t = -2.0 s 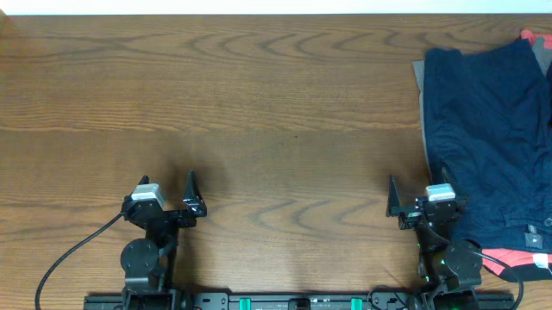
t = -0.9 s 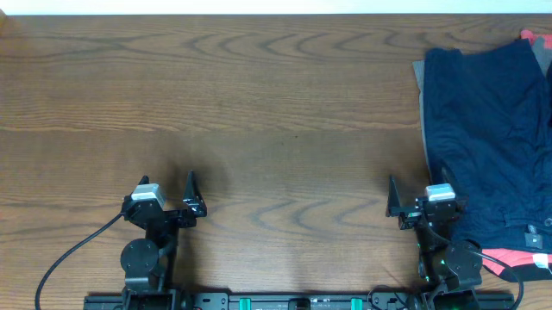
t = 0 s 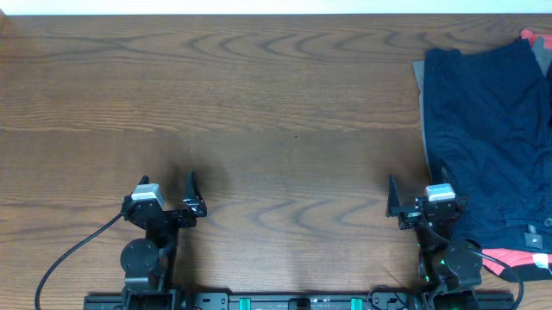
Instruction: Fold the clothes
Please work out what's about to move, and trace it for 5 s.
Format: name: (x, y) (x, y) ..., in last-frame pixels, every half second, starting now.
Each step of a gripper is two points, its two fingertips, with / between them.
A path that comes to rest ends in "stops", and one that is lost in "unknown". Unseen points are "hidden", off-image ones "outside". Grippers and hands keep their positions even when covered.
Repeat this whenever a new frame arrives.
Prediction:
robot's left gripper: (148, 177)/(191, 173) (147, 177)/(191, 173) (158, 182)/(200, 180) (159, 191)/(202, 186) (160, 189)/(203, 180) stops
robot's right gripper: (392, 175)/(441, 168) (390, 174)/(439, 165) (385, 183)/(431, 174) (389, 188)/(436, 181) (400, 183)/(447, 191) (442, 203)/(477, 222) (436, 212)/(476, 230) (443, 223)/(468, 235) (459, 231)/(459, 231) (454, 223)/(466, 229) (442, 206)/(442, 206)

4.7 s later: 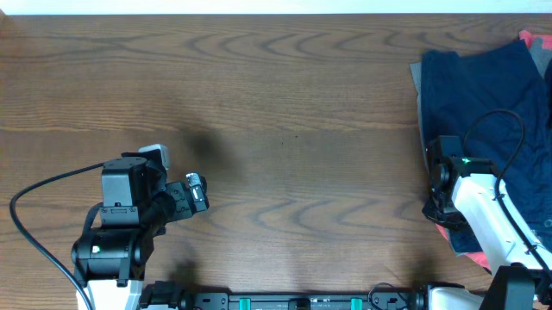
navy blue shorts: (489, 151) (477, 150) (432, 159) (367, 162) (348, 162) (347, 162) (315, 149) (278, 137) (262, 134) stops
robot's left gripper: (161, 189)/(204, 180) (161, 189)/(204, 180) (161, 188)/(204, 179) (161, 188)/(204, 179) (177, 177)/(214, 164) (210, 177)/(241, 161) (222, 155)/(223, 155) (131, 123)/(164, 97) (178, 213)/(214, 192) (190, 234)/(214, 206) (197, 251)/(218, 221)
robot's right gripper: (459, 226)/(459, 226) (414, 159)/(414, 159) (311, 174)/(311, 174) (224, 185)/(257, 165) (331, 163)/(375, 162) (375, 169)/(421, 178) (376, 171)/(422, 180) (376, 171)/(422, 180) (375, 167)/(421, 177) (373, 174)/(410, 199) (367, 188)/(399, 217)

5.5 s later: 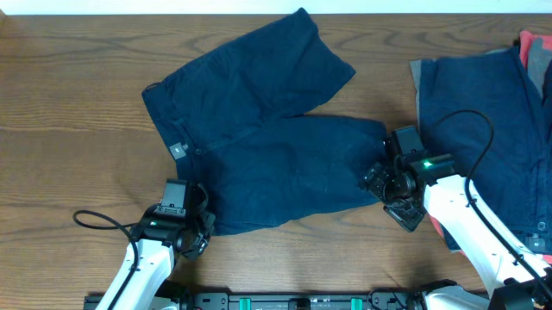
navy blue shorts: (262, 134) (257, 147) (259, 151) (262, 155) (264, 159) (268, 139) (269, 127) (264, 127) (260, 127) (260, 127) (263, 133)
robot's left gripper: (207, 230)/(208, 228) (209, 250)/(209, 249) (209, 257)/(210, 256) (208, 257)/(208, 256) (208, 262)/(209, 261) (200, 212)/(201, 212) (181, 175)/(181, 174) (167, 167)/(171, 155) (159, 186)/(176, 153) (169, 198)/(190, 167) (170, 200)/(191, 169)
robot's right gripper: (365, 188)/(397, 218) (366, 192)/(397, 222) (367, 201)/(382, 219) (377, 212)/(377, 212) (404, 180)/(404, 180) (394, 107)/(394, 107) (341, 55)/(341, 55) (299, 50)/(316, 48) (340, 87)/(378, 89) (342, 109)/(370, 112) (335, 96)/(336, 96)

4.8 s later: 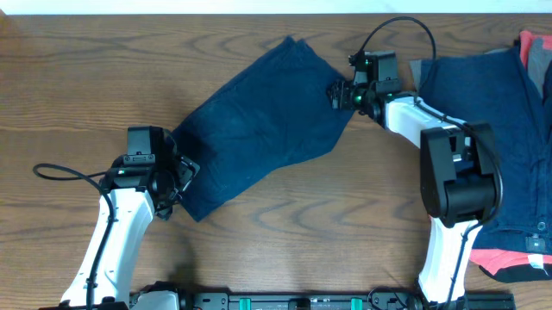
navy blue shorts: (260, 127) (269, 144) (285, 152) (286, 151) (289, 151) (277, 163) (259, 173) (268, 184) (281, 178) (298, 174) (312, 179)
robot's left gripper: (170, 200)/(191, 169) (169, 202)/(192, 171) (165, 189)/(197, 165) (178, 187)/(206, 169) (199, 182)/(200, 182) (190, 180)/(191, 180) (182, 155)/(183, 154) (196, 168)/(197, 168) (219, 158)/(220, 158) (272, 147)/(273, 147) (325, 152)/(326, 152)
robot's right gripper: (329, 90)/(346, 90) (359, 140)/(359, 140) (366, 126)/(406, 136) (376, 124)/(417, 131) (347, 139)/(377, 139) (307, 170)/(307, 170) (245, 213)/(245, 213) (313, 174)/(317, 173) (355, 175)/(357, 174) stops

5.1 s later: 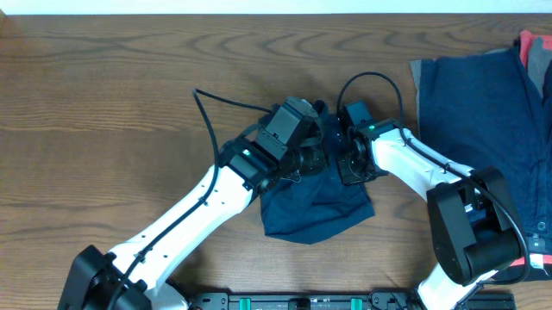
navy blue shorts: (314, 179) (317, 181) (320, 181) (318, 182) (316, 183) (314, 183) (312, 183) (301, 170) (290, 157) (242, 143) (139, 127)
robot's left gripper: (327, 153)/(328, 153) (314, 143)/(332, 139) (265, 120)/(283, 115) (259, 132)/(281, 128) (251, 172)/(263, 169) (231, 214)/(247, 211) (241, 140)/(280, 145) (261, 146)/(294, 153) (287, 157)/(288, 157) (158, 109)/(159, 109) (81, 148)/(89, 128)
robot's right gripper: (354, 177)/(356, 177) (375, 181)/(385, 180) (372, 146)/(384, 146) (331, 207)/(341, 207) (330, 220)/(340, 221) (347, 151)/(364, 153) (346, 165)/(375, 167) (347, 175)/(378, 178) (348, 176)/(378, 178) (358, 179)/(389, 182) (360, 179)/(390, 183)

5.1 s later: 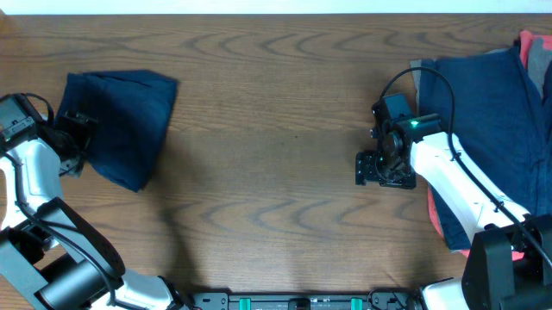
robot's left gripper: (79, 158)/(94, 123) (101, 151)/(123, 119) (193, 154)/(229, 142) (192, 228)/(235, 218) (189, 185)/(235, 187) (149, 191)/(201, 189) stops
robot's right gripper: (360, 179)/(391, 183) (350, 173)/(391, 178) (346, 164)/(385, 171) (358, 212)/(400, 224) (373, 175)/(419, 178) (402, 179)/(451, 187) (403, 179)/(452, 187) (415, 171)/(467, 175) (412, 173)/(464, 173) (390, 178)/(438, 170) (390, 179)/(437, 170)

